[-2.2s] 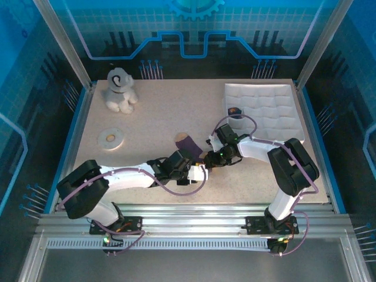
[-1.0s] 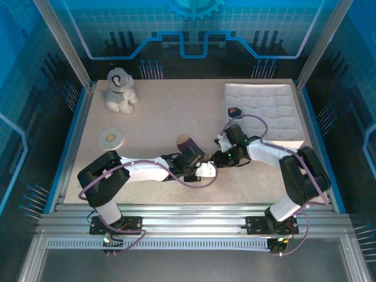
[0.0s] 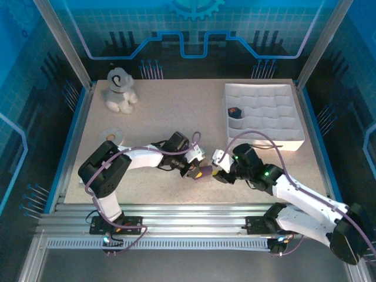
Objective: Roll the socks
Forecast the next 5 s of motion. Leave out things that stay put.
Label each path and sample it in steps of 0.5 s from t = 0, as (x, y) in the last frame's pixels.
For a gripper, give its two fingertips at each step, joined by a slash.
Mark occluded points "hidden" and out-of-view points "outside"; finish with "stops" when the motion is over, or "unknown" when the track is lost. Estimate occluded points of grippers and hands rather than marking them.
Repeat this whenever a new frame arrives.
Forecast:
purple socks with tan toes: (197, 164) (195, 164) (193, 164) (192, 165) (190, 164) (186, 164) (184, 164) (189, 164) (191, 164) (191, 167) (190, 169)
robot's left gripper: (199, 173)/(199, 174) (199, 173)/(199, 173) (198, 173)/(198, 173) (197, 174)/(198, 174) (196, 173)/(196, 173) (185, 160)/(188, 161) (182, 159)/(184, 159) (191, 151)/(192, 151) (195, 149)/(196, 149) (195, 150)/(196, 150) (184, 144)/(186, 143)
robot's right gripper: (214, 172)/(218, 163) (208, 182)/(209, 172) (207, 178)/(207, 168) (206, 177)/(205, 168) (203, 170)/(203, 170) (202, 174)/(202, 174) (200, 181)/(200, 180) (202, 179)/(202, 178) (198, 186)/(198, 185) stops

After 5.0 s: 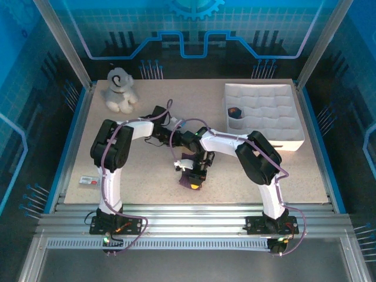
purple socks with tan toes: (190, 169) (192, 170) (194, 170) (194, 170) (195, 170) (197, 169) (198, 170) (198, 172) (197, 173) stops
robot's left gripper: (186, 146)/(189, 145) (170, 134)/(173, 134) (178, 154)/(180, 161) (189, 175)/(190, 185) (193, 175)/(193, 184) (195, 180)/(195, 180) stops
robot's right gripper: (196, 187)/(196, 186) (198, 186)/(198, 186) (201, 185)/(202, 185) (203, 185)/(203, 184) (204, 185)/(204, 185) (206, 184)/(206, 183) (209, 183)/(211, 179) (213, 176)/(217, 171) (217, 169)/(222, 161) (209, 180)/(208, 169) (208, 179)/(205, 168)

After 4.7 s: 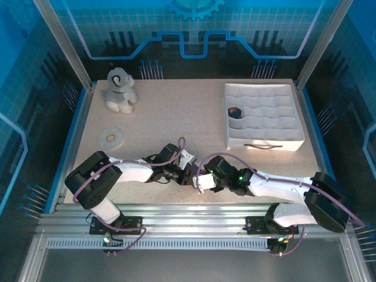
purple socks with tan toes: (195, 174) (194, 174) (194, 175) (193, 176) (190, 174) (188, 174) (189, 174) (192, 174) (190, 175) (189, 177) (188, 178)
robot's left gripper: (196, 181)/(196, 181) (196, 181)/(196, 181) (196, 182)/(196, 182) (195, 182)/(195, 182) (185, 176)/(189, 177) (176, 171)/(178, 171) (180, 168)/(182, 168) (189, 163)/(190, 163) (189, 164)/(190, 164) (182, 159)/(185, 158) (165, 135)/(168, 135)
robot's right gripper: (209, 179)/(206, 169) (208, 179)/(204, 168) (211, 181)/(207, 170) (206, 175)/(206, 175) (205, 178)/(205, 177) (205, 178)/(205, 177) (204, 185)/(204, 184) (199, 190)/(199, 189) (194, 191)/(194, 190) (196, 189)/(196, 188) (196, 188)/(196, 188)

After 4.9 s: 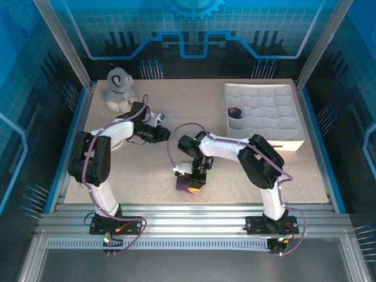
purple socks with tan toes: (187, 179) (188, 177) (188, 177) (188, 177) (189, 176) (192, 173) (187, 172) stops
robot's left gripper: (168, 140)/(171, 139) (161, 144)/(165, 149) (182, 173)/(183, 180) (183, 176)/(183, 186) (183, 181)/(183, 185) (188, 180)/(188, 180) (183, 178)/(183, 178) (184, 176)/(184, 176) (183, 175)/(183, 175) (183, 175)/(183, 175) (179, 171)/(181, 175)
robot's right gripper: (196, 188)/(196, 188) (197, 186)/(197, 186) (197, 186)/(197, 185) (197, 186)/(197, 185) (197, 185)/(198, 185) (207, 180)/(209, 175) (214, 168)/(218, 160) (204, 181)/(204, 170) (195, 181)/(194, 170) (193, 174)/(192, 171) (196, 174)/(196, 173)

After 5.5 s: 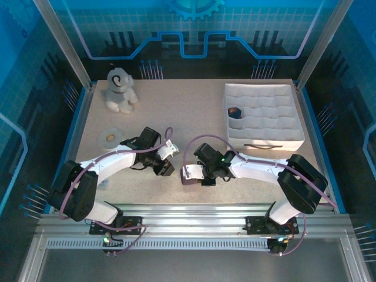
robot's left gripper: (171, 168)/(173, 171) (178, 162)/(180, 163) (187, 171)/(189, 171) (191, 170)/(192, 169) (189, 168)/(191, 167) (176, 157)/(178, 156) (164, 153)/(167, 156) (181, 171)/(182, 177) (187, 171)/(188, 181) (188, 172)/(189, 182) (193, 174)/(193, 174)
robot's right gripper: (199, 178)/(199, 178) (199, 179)/(199, 178) (198, 180)/(198, 179) (199, 183)/(199, 182) (197, 181)/(197, 180) (197, 179)/(197, 179) (197, 178)/(197, 178) (197, 177)/(197, 177) (197, 177)/(197, 177) (197, 177)/(197, 177) (201, 174)/(202, 171)

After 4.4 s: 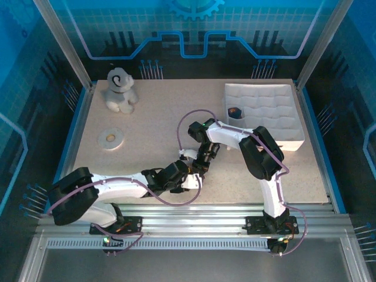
purple socks with tan toes: (192, 175) (194, 171) (196, 168) (197, 166) (196, 166) (196, 165) (195, 164) (195, 164) (194, 164) stops
robot's left gripper: (188, 172)/(188, 182) (192, 175)/(192, 175) (194, 173)/(194, 173) (193, 170)/(193, 171) (194, 168)/(194, 169) (194, 166)/(194, 166) (192, 165)/(193, 165) (193, 165)/(193, 165) (192, 165)/(193, 165) (191, 164)/(191, 164) (189, 163)/(190, 163)
robot's right gripper: (197, 177)/(197, 177) (200, 175)/(201, 173) (207, 164)/(210, 160) (217, 159)/(222, 152) (221, 156)/(229, 150) (217, 157)/(226, 155) (208, 161)/(216, 163) (198, 164)/(205, 167) (198, 162)/(204, 166) (194, 160)/(200, 165) (190, 159)/(198, 164)

